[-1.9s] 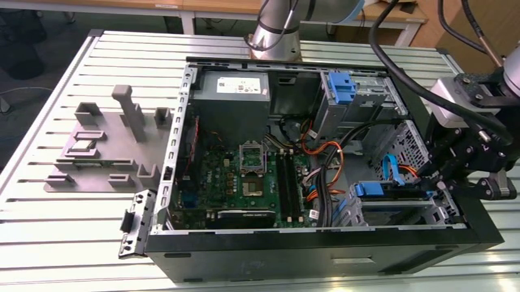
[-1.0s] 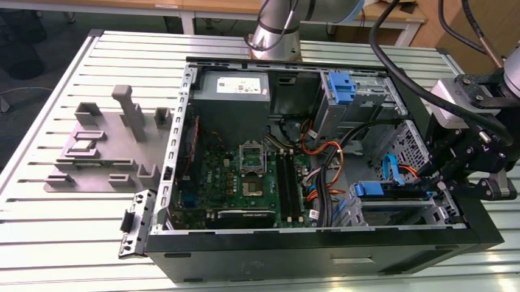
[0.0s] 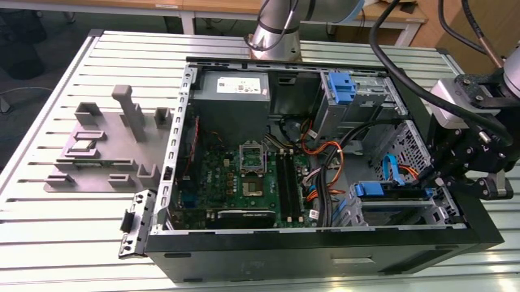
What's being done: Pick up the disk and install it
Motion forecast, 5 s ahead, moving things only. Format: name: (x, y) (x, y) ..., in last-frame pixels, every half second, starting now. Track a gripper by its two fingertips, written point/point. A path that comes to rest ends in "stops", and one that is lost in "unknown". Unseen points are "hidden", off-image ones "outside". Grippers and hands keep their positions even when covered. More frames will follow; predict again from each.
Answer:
black robot gripper: (418, 181)/(424, 188) (416, 181)/(422, 188) (414, 182)/(421, 189) (413, 182)/(420, 190) (412, 180)/(421, 191) (412, 178)/(423, 193) stops

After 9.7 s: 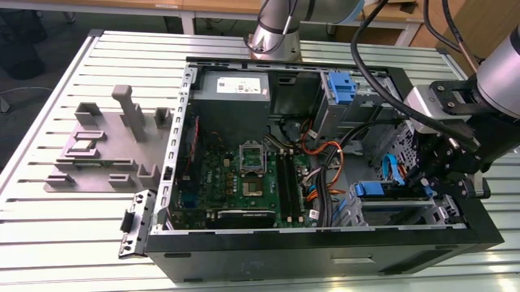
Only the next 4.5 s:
black robot gripper: (407, 179)/(413, 187) (407, 179)/(413, 187) (407, 179)/(413, 187) (406, 180)/(412, 188) (406, 180)/(412, 188) (406, 180)/(412, 188) (409, 178)/(415, 186) (412, 177)/(418, 184) (415, 175)/(421, 183) (418, 174)/(424, 181)

